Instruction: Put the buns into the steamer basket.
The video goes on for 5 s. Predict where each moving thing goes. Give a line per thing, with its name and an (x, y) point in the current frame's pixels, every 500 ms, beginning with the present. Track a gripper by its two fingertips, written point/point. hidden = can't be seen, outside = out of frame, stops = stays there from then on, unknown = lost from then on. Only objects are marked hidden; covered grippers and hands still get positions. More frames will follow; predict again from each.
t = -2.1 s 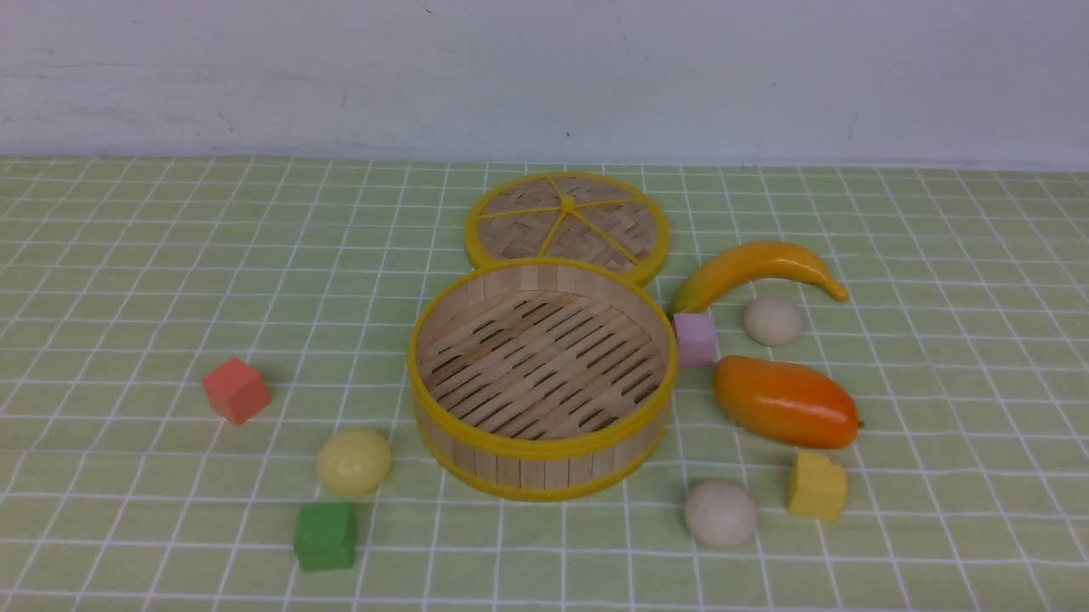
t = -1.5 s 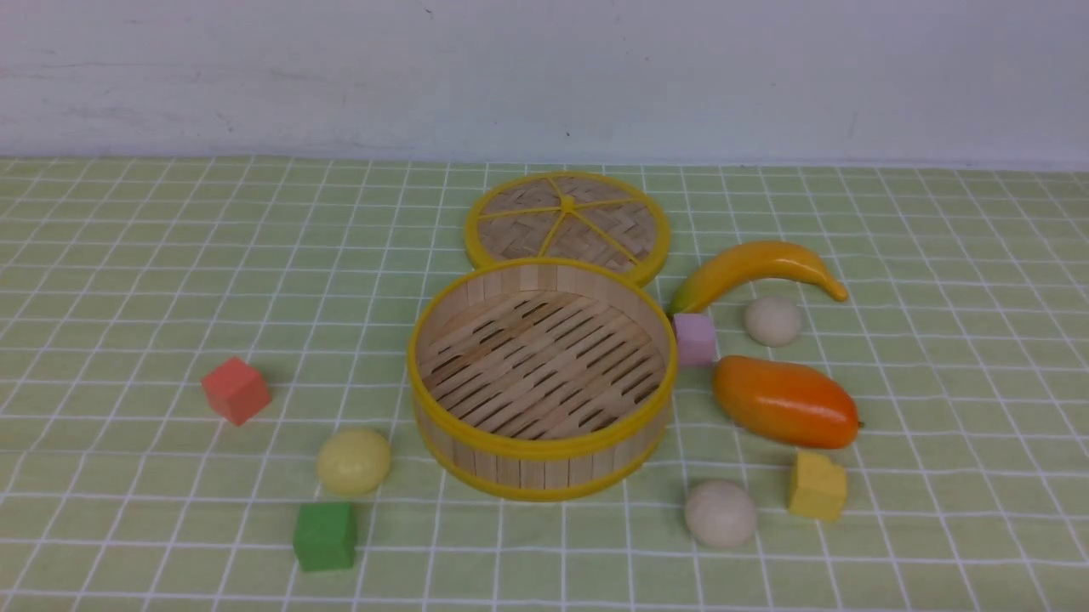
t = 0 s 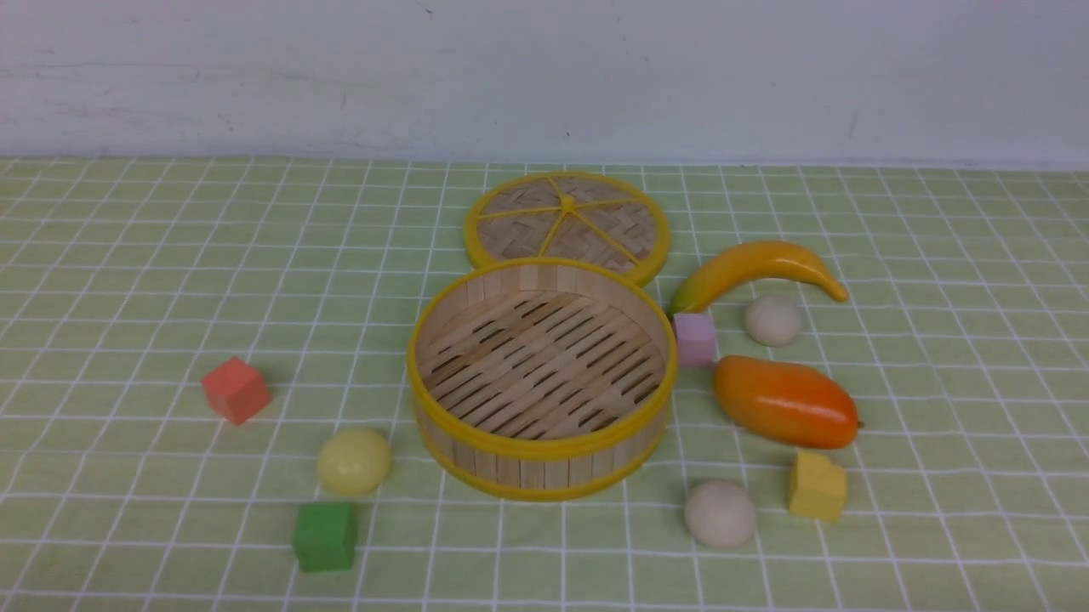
yellow bun: (354, 462) (354, 462) (354, 462) (354, 462) (354, 462) (354, 462) (354, 468) (352, 469) (351, 471) (343, 445) (369, 370)
robot's left gripper: outside outside (12, 316)/(49, 288) (240, 419)/(273, 400) (330, 411)/(365, 410) (352, 413)/(384, 413) (353, 441)/(386, 440) (363, 446)/(373, 446) (365, 449)/(366, 449) (361, 410)/(361, 410) (376, 333)/(376, 333)

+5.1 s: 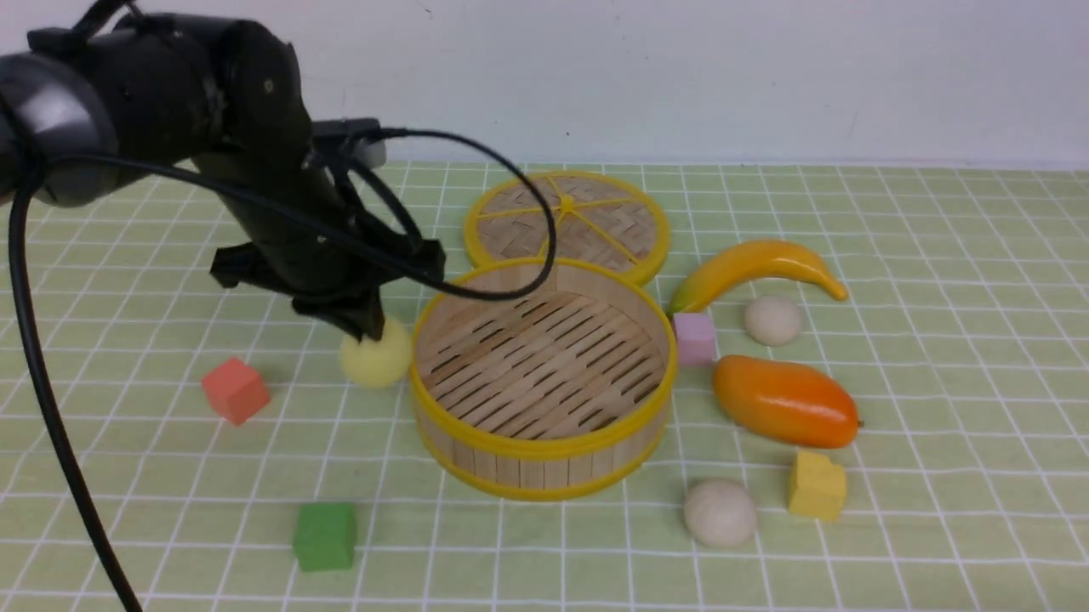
yellow bun: (376, 352) (413, 351) (451, 349) (480, 360) stops
robot's left gripper: (391, 318)/(391, 318) (494, 310)/(494, 310) (486, 331)/(500, 327) (460, 328)/(506, 315) (326, 210)/(363, 204) outside outside outside outside outside outside

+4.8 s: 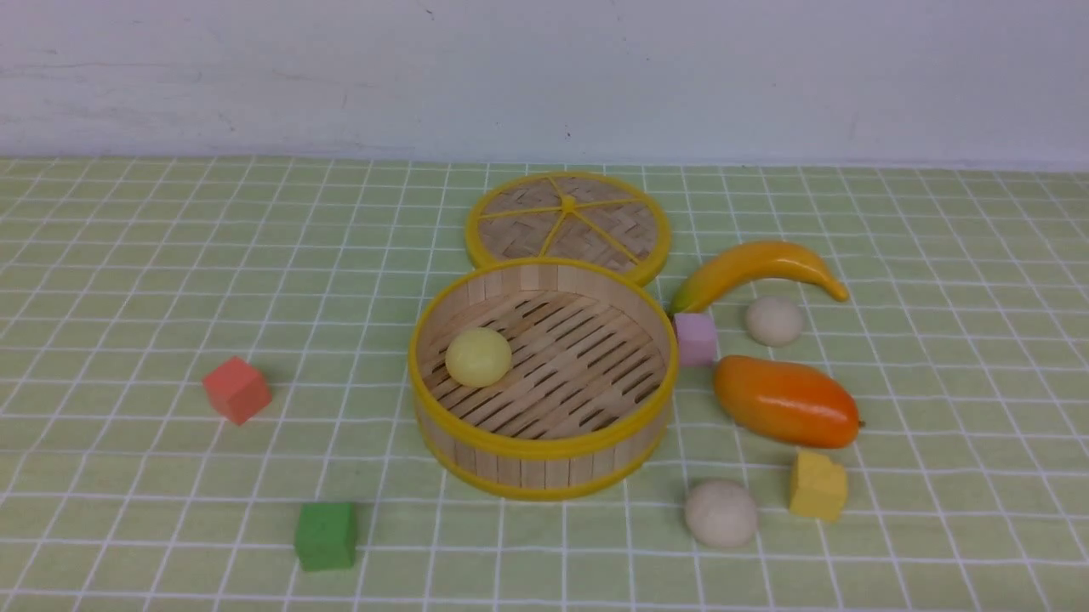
white bun: (773, 320) (773, 320) (773, 320) (773, 320) (773, 320) (773, 320) (773, 320) (773, 320) (773, 320) (774, 320) (777, 262)
robot's right gripper: outside outside outside outside outside outside (895, 303)/(930, 305) (782, 271)/(817, 271) (761, 295)/(797, 291) (771, 310)/(784, 310) (787, 257)/(790, 257)

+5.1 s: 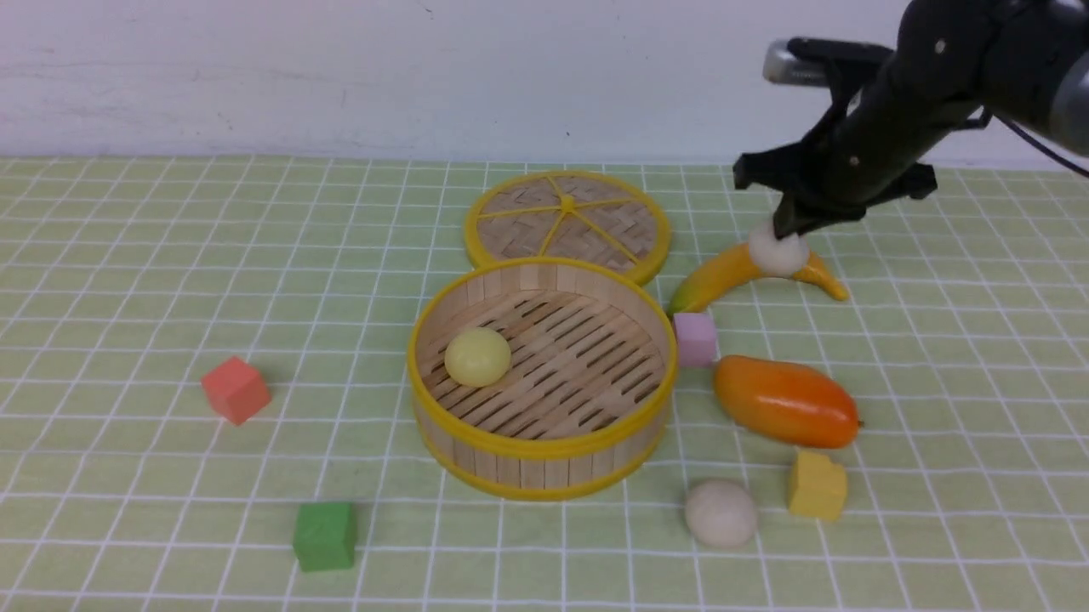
white bun: (778, 248) (649, 300) (571, 332) stops
white bun: (720, 513) (720, 513) (720, 513) (720, 513) (720, 513) (721, 513) (720, 515) (669, 446) (606, 360) (600, 382) (594, 403)
robot's right gripper: (777, 230)/(780, 230) (566, 306)/(570, 306) (559, 305)/(605, 302) (692, 243)/(761, 232) (730, 484)/(777, 465) (699, 504)/(729, 493) (703, 512)/(722, 505) (710, 461)/(713, 460) (609, 347)/(612, 346) (587, 376)/(623, 370) (706, 342)/(758, 338)

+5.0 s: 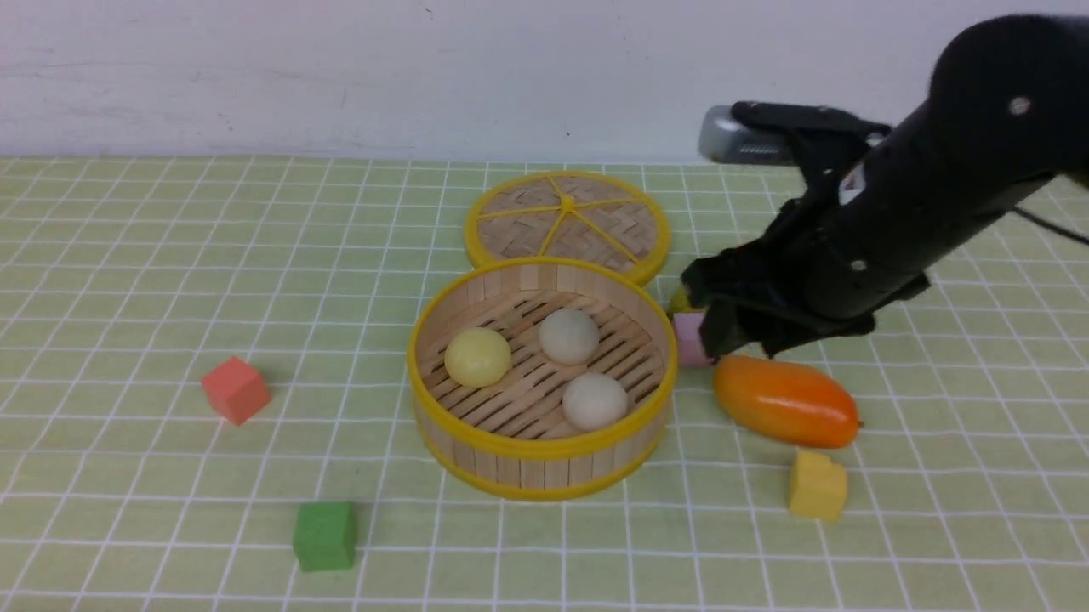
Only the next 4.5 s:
robot's right gripper: (706, 342)/(758, 338) (1048, 487)/(1048, 487) outside outside outside outside outside stops

